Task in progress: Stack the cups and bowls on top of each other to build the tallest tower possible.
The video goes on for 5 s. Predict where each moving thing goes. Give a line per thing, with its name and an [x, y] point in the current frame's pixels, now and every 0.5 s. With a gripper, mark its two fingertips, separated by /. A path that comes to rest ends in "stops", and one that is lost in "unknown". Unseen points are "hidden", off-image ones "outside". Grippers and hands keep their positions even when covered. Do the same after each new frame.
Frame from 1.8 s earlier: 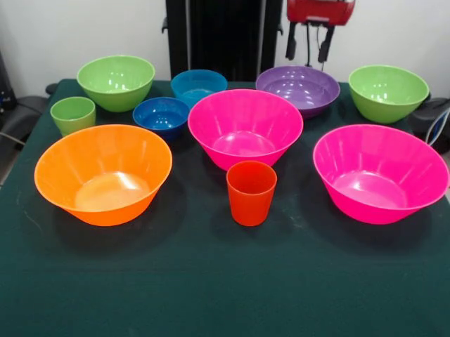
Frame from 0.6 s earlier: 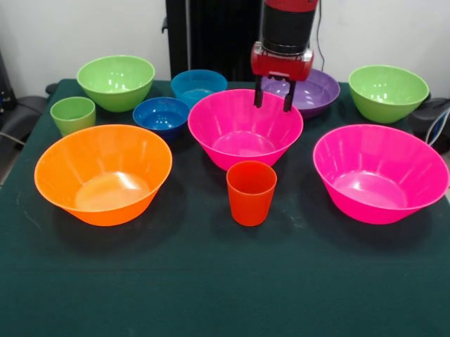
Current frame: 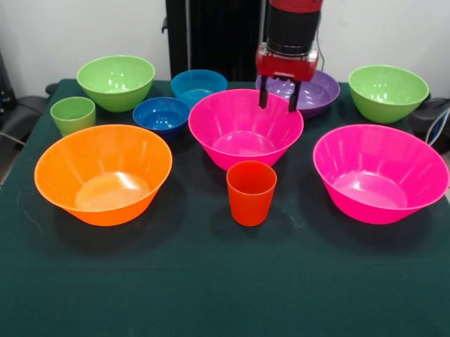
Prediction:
purple bowl: [297, 91] [297, 91] [297, 91] [297, 91] [297, 91] [297, 91] [297, 91] [299, 90] [303, 87] [307, 87] [304, 91]
gripper: [289, 110]/[268, 107] [300, 107]/[278, 104] [341, 94]/[317, 91] [348, 87]/[327, 81] [326, 86]/[307, 78] [315, 83]/[299, 73] [315, 77]/[303, 66] [316, 88]/[306, 77] [318, 95]/[308, 84] [323, 96]/[313, 85] [324, 96]/[313, 86]

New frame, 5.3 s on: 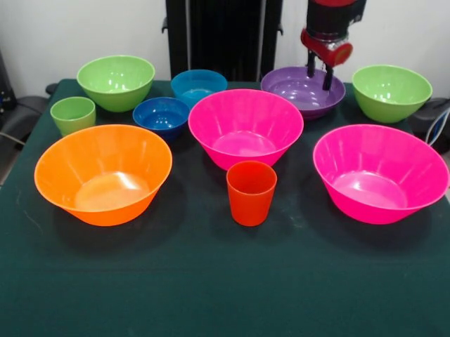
gripper: [324, 87]/[313, 77] [325, 65]/[313, 54] [326, 70]/[313, 60] [324, 85]/[312, 74] [329, 90]/[317, 79] [337, 91]/[324, 81] [338, 101]/[325, 91] [335, 116]/[322, 106] [330, 118]/[324, 114] [328, 116]/[323, 112] [327, 112]/[323, 109]

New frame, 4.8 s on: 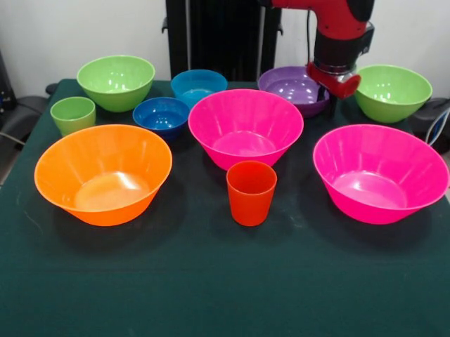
purple bowl: [300, 91] [302, 87] [307, 77] [312, 70] [308, 58] [295, 33] [269, 18] [236, 15] [203, 22] [185, 46] [183, 76]
gripper: [327, 116]/[322, 112] [329, 100]/[328, 100] [337, 84]/[337, 84] [343, 75]/[343, 75] [339, 65]/[339, 65] [327, 40]/[327, 40] [298, 25]/[298, 25] [266, 23]/[266, 23] [231, 31]/[231, 31] [216, 49]/[216, 49] [218, 76]/[218, 76]

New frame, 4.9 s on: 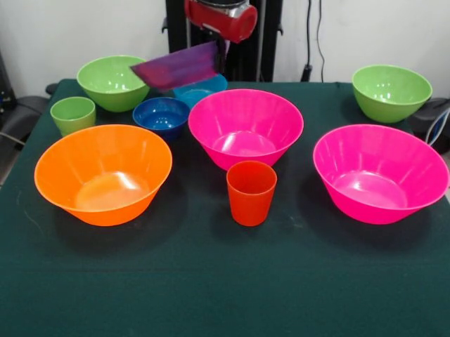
purple bowl: [180, 67] [189, 98] [194, 130] [199, 148] [178, 145] [133, 120] [108, 89] [111, 81] [115, 85] [111, 88] [96, 96]
large orange bowl: [103, 174] [103, 174] [103, 174] [103, 174] [90, 173] [77, 172] stops
gripper: [216, 70]/[216, 70] [231, 98]/[231, 98] [242, 129]/[242, 129] [249, 152]/[249, 152] [234, 151]/[234, 151] [181, 117]/[181, 117] [148, 80]/[148, 80] [158, 72]/[158, 72] [169, 78]/[169, 78] [160, 78]/[160, 78] [140, 82]/[140, 82]

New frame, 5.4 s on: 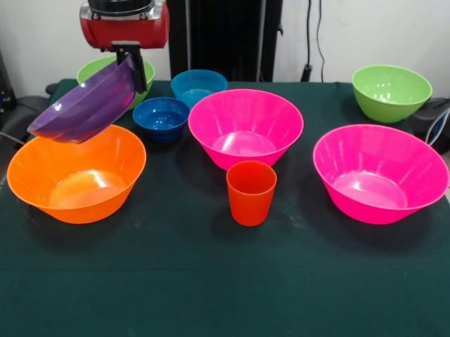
purple bowl: [86, 104] [85, 132] [87, 174] [82, 176] [82, 176] [82, 176] [82, 176] [82, 176] [81, 176] [76, 177] [75, 177]
gripper: [138, 92]/[138, 92] [136, 109]/[126, 109] [140, 112]/[112, 115] [144, 114]/[116, 117] [150, 114]/[122, 118] [168, 134]/[140, 139] [186, 150]/[159, 156] [189, 160]/[163, 166] [185, 161]/[160, 166] [171, 156]/[144, 161] [144, 138]/[115, 140]

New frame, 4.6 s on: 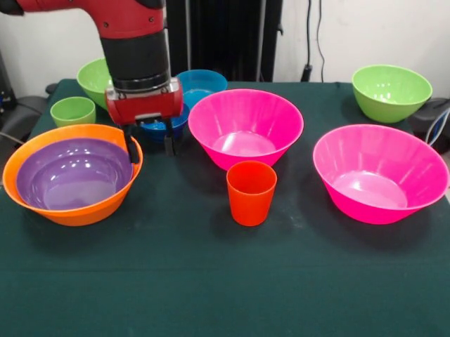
purple bowl: [75, 177] [75, 177] [75, 177] [75, 177] [75, 177] [75, 177] [85, 170] [82, 176] [81, 181] [102, 171] [139, 166]
large orange bowl: [72, 174] [72, 174] [72, 174] [72, 174] [72, 174] [72, 174] [86, 169] [82, 174] [77, 177] [103, 168] [141, 161]
gripper: [175, 158]/[149, 163] [145, 139]/[116, 142] [137, 122]/[107, 124] [144, 127]/[115, 129] [155, 137]/[127, 140] [160, 154]/[133, 158] [166, 173]/[141, 177] [161, 178]/[153, 179] [145, 166]/[142, 166] [145, 141]/[145, 141] [179, 130]/[179, 130]

